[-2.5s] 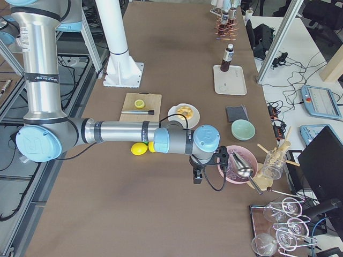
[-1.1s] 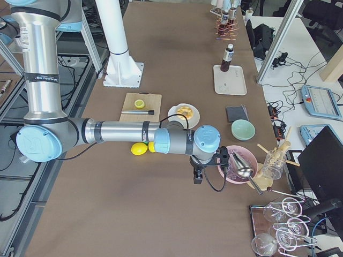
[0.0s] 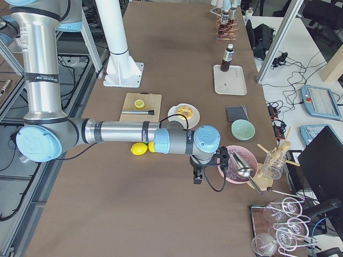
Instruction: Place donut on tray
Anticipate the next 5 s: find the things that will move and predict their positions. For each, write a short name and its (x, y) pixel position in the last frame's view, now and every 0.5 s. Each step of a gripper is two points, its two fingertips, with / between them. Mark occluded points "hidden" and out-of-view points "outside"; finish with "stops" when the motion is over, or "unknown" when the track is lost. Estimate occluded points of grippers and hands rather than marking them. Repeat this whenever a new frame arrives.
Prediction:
robot gripper: (198, 184)/(198, 180) (198, 183)/(198, 180) (198, 183)/(198, 179) (198, 183)/(198, 179) (199, 182)/(199, 178) (207, 167)/(207, 164) (212, 148)/(212, 145) (207, 137)/(207, 133) (196, 136)/(196, 132) (185, 135)/(185, 131) (184, 133)/(184, 130)

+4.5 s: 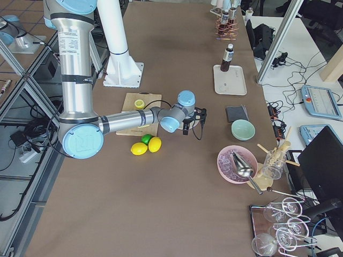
white plate: (184, 116) (184, 115) (184, 114) (185, 113) (193, 102) (204, 94) (216, 85) (227, 77) (229, 78) (230, 81) (230, 81)
yellow glazed donut: hidden hidden hidden hidden (198, 97) (207, 91) (218, 83) (230, 75) (232, 77) (233, 80) (233, 80)
robot gripper: (185, 135)/(185, 131) (184, 133)/(184, 130) (183, 131)/(183, 128) (182, 129)/(183, 126) (187, 123)/(188, 120) (198, 112)/(199, 109) (211, 99)/(212, 97) (223, 87)/(224, 84) (226, 87)/(227, 84) (227, 88)/(228, 85) (228, 85)/(229, 82)

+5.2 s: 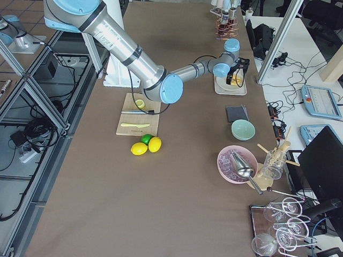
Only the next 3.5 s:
robot gripper: (228, 84)/(229, 81) (223, 94)/(224, 91) (218, 104)/(219, 102) (212, 129)/(214, 126) (206, 162)/(207, 159) (202, 182)/(203, 179) (200, 187)/(200, 184) (202, 185)/(202, 182)

